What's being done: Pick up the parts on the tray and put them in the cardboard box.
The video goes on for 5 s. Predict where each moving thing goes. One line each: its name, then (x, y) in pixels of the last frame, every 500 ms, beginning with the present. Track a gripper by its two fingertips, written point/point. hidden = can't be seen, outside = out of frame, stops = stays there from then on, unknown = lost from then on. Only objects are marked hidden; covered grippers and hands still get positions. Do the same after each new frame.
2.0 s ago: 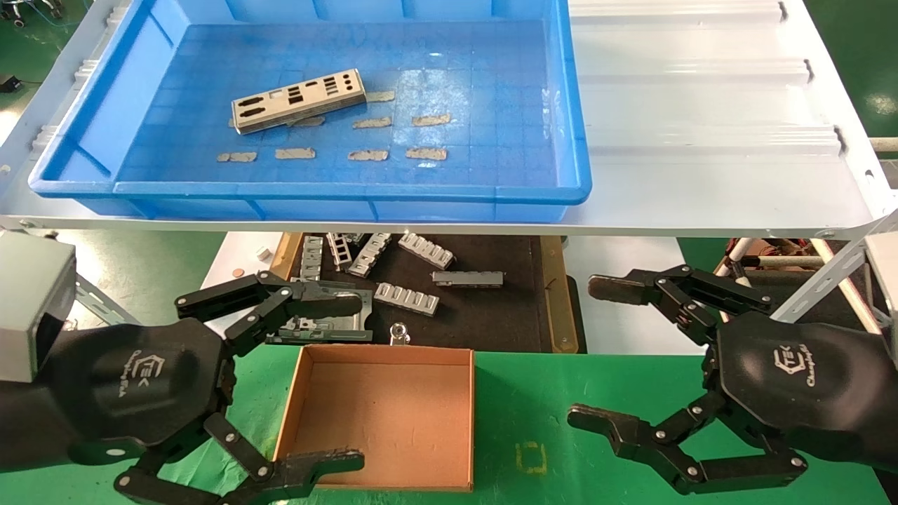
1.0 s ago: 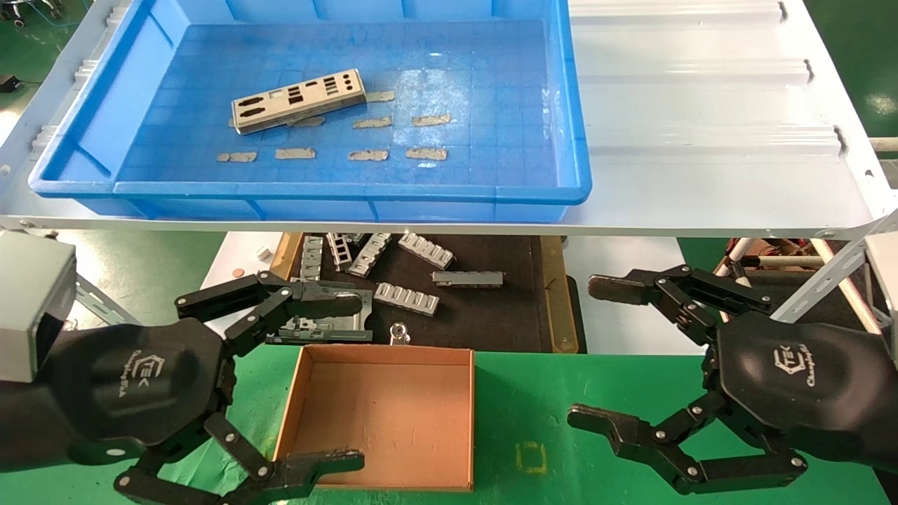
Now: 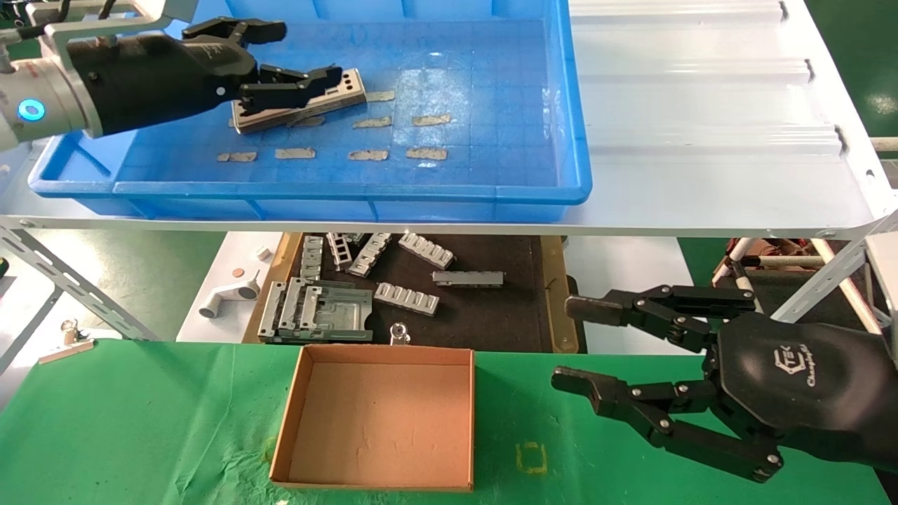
metal I/O shield plate: (297, 101) (297, 101) (297, 101) (297, 99) (292, 95) (288, 71) (290, 64) (317, 147) (350, 276) (383, 415) (385, 415)
left gripper: (285, 29)/(341, 74) (284, 47)/(337, 94) (283, 57)/(334, 103) (294, 64)/(334, 100) (298, 66)/(327, 91) (297, 41)/(323, 66) (303, 33)/(326, 65) (343, 115)/(347, 173) (374, 248)/(377, 301) (404, 393)/(410, 433) (405, 390)/(413, 432)
right gripper: (567, 306)/(553, 377) (561, 324)/(554, 356) (557, 335)/(554, 344) stops

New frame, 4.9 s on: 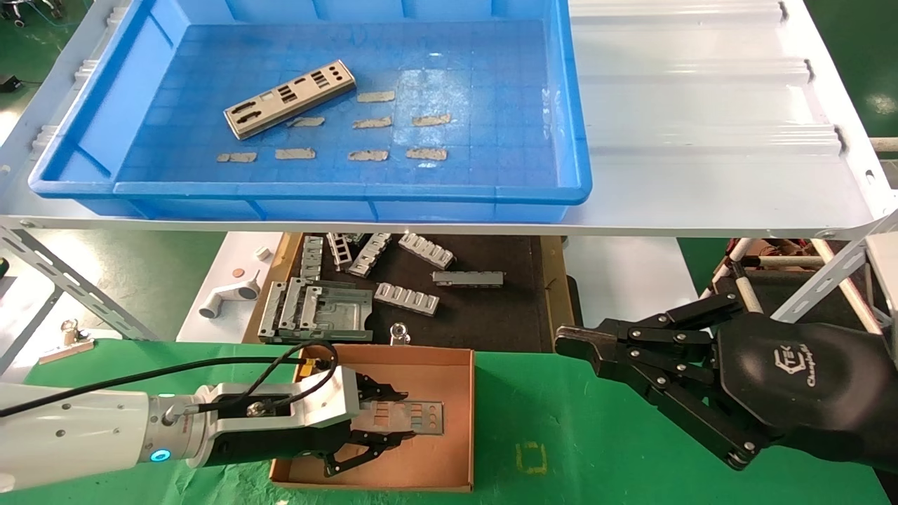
metal I/O shield plate: (386, 415) (384, 416) (382, 431) stops
left gripper: (407, 394)/(414, 433) (396, 372)/(408, 425) (391, 366)/(405, 443) (391, 346)/(411, 436) (390, 325)/(409, 428) (377, 310)/(388, 439) (365, 304)/(370, 453) (358, 304)/(360, 464) stops
right gripper: (557, 335)/(554, 344) (557, 335)/(554, 344) (557, 335)/(554, 344) (559, 325)/(553, 355) (569, 305)/(555, 381) (582, 292)/(563, 404) (589, 287)/(568, 414) stops

